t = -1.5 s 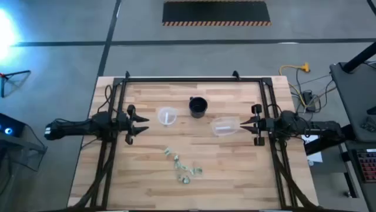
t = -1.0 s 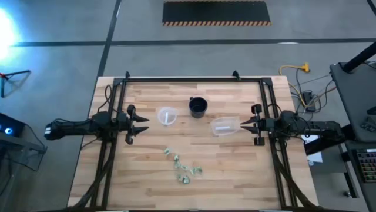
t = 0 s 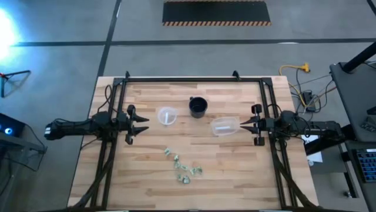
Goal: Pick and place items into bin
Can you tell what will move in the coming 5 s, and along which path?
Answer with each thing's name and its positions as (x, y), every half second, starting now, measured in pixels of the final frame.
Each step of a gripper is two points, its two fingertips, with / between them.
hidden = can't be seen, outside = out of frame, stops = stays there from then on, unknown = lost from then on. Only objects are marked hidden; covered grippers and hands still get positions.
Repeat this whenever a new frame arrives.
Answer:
robot's left gripper: (149, 121)/(149, 127) (149, 121)/(149, 127) (149, 121)/(149, 127) (143, 122)/(141, 129) (137, 134)/(132, 140) (137, 127)/(133, 134) (142, 128)/(139, 135) (147, 128)/(143, 135) (168, 135)/(166, 141) (172, 144)/(171, 151) (169, 149)/(170, 156)
robot's right gripper: (240, 126)/(240, 125) (240, 126)/(240, 125) (243, 125)/(243, 124) (247, 127)/(247, 126) (249, 123)/(248, 122) (240, 124)/(240, 123) (236, 131)/(235, 130) (237, 130)/(236, 129) (234, 133)/(233, 132) stops

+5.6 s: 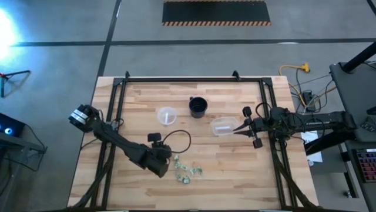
robot's left gripper: (167, 147)/(168, 153) (168, 149)/(169, 155) (168, 149)/(169, 155) (168, 151)/(169, 154) (169, 152)/(169, 153) (167, 144)/(167, 144) (165, 119)/(165, 119) (166, 115)/(166, 115) (168, 112)/(168, 112) (167, 112)/(168, 113) (168, 113)/(169, 116)

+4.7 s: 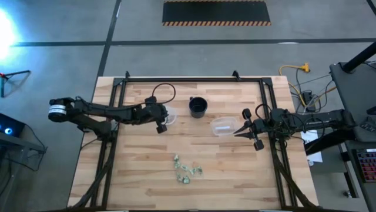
robot's left gripper: (167, 111)/(168, 113) (170, 120)/(170, 123) (170, 127)/(170, 130) stops
robot's right gripper: (234, 135)/(233, 134) (233, 145)/(233, 144) (212, 160)/(211, 159) (203, 171)/(202, 169) (200, 173)/(199, 168) (199, 172)/(198, 167) (199, 170)/(199, 168) (203, 160)/(203, 160) (220, 133)/(220, 133) (223, 125)/(223, 125) (226, 122)/(226, 122)

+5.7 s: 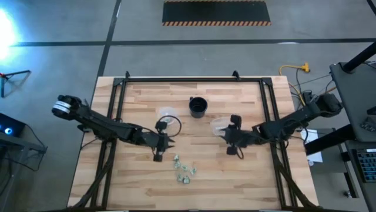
robot's left gripper: (175, 143)/(175, 145) (176, 152)/(175, 155) (175, 156)/(175, 158) (174, 157)/(174, 160) (175, 156)/(175, 159) (175, 156)/(175, 158) (177, 155)/(175, 160) (177, 155)/(175, 161) (178, 154)/(176, 160) (178, 154)/(177, 158) (178, 154)/(178, 154)
robot's right gripper: (219, 135)/(219, 131) (221, 146)/(221, 143) stops

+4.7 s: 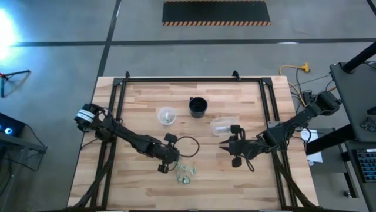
robot's left gripper: (178, 155)/(177, 156) (178, 148)/(178, 148) (170, 117)/(170, 117) (167, 114)/(167, 114) (168, 112)/(168, 114) (169, 124)/(169, 126) (167, 131)/(167, 133) (167, 132)/(167, 134) stops
robot's right gripper: (219, 146)/(219, 144) (219, 146)/(219, 144) (219, 146)/(219, 144) (220, 146)/(219, 144) (220, 146)/(219, 144) (210, 160)/(209, 157) (196, 173)/(195, 170) (193, 178)/(192, 175) (194, 178)/(192, 172) (193, 175)/(191, 169) (193, 174)/(191, 169)

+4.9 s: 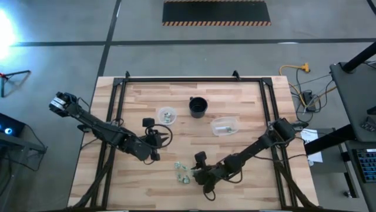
green wrapped candy: (193, 171) hidden hidden hidden hidden hidden (219, 129) stops
robot's left gripper: (168, 134)/(168, 136) (168, 134)/(168, 136) (168, 134)/(168, 136) (168, 134)/(168, 136) (168, 135)/(168, 137) (168, 135)/(168, 137) (168, 135)/(168, 137) (172, 141)/(172, 143) (179, 158)/(179, 160) (184, 169)/(183, 171) (183, 167)/(182, 169)
robot's right gripper: (193, 174)/(191, 169) (191, 170)/(191, 167) (191, 166)/(191, 166) (205, 146)/(205, 146) (220, 127)/(220, 127) (225, 123)/(225, 123) (224, 124)/(225, 123) (220, 129)/(221, 127) (222, 143)/(222, 141) (222, 146)/(223, 144) (222, 146)/(223, 144)

